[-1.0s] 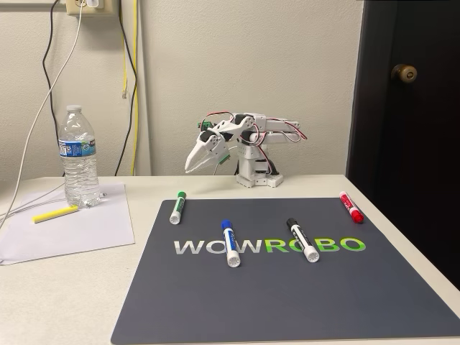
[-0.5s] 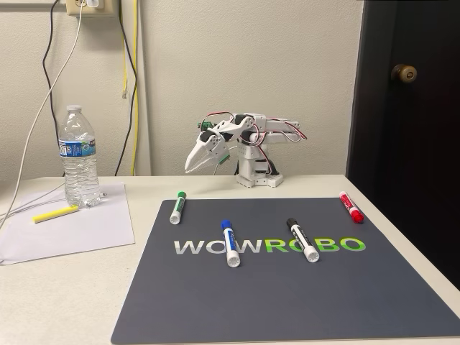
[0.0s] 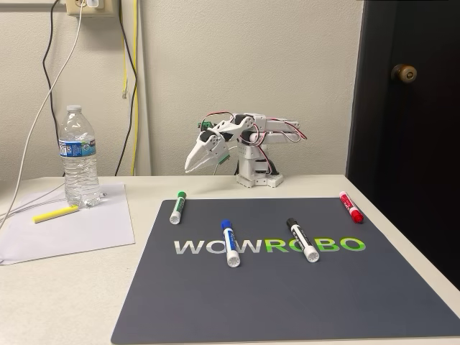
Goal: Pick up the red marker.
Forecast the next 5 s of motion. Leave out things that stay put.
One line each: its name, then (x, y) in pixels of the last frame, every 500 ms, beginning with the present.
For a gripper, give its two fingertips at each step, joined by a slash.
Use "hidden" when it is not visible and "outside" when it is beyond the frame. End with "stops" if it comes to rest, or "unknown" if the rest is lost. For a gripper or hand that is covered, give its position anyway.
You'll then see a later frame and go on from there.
white robot gripper: (186, 172)/(185, 170) (180, 158)/(179, 155) (200, 129)/(200, 127) (220, 100)/(221, 99) (267, 121)/(270, 120) (310, 149)/(314, 148) (325, 167)/(337, 166) (332, 182)/(354, 181) (337, 195)/(368, 195) (338, 204)/(368, 201) (338, 207)/(363, 204)

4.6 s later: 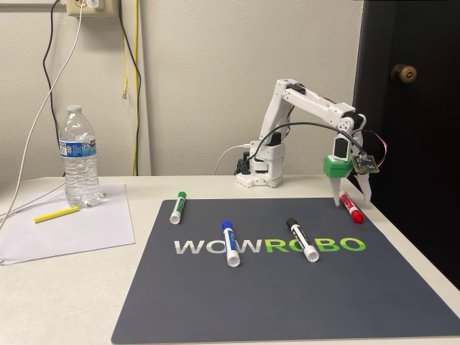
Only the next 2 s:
red marker: (351, 207) (349, 207) (347, 207) (323, 173) (286, 117)
white robot gripper: (338, 206)/(368, 202) (338, 207)/(361, 204) (339, 208)/(355, 206) (319, 175)/(330, 171) (285, 119)/(292, 112)

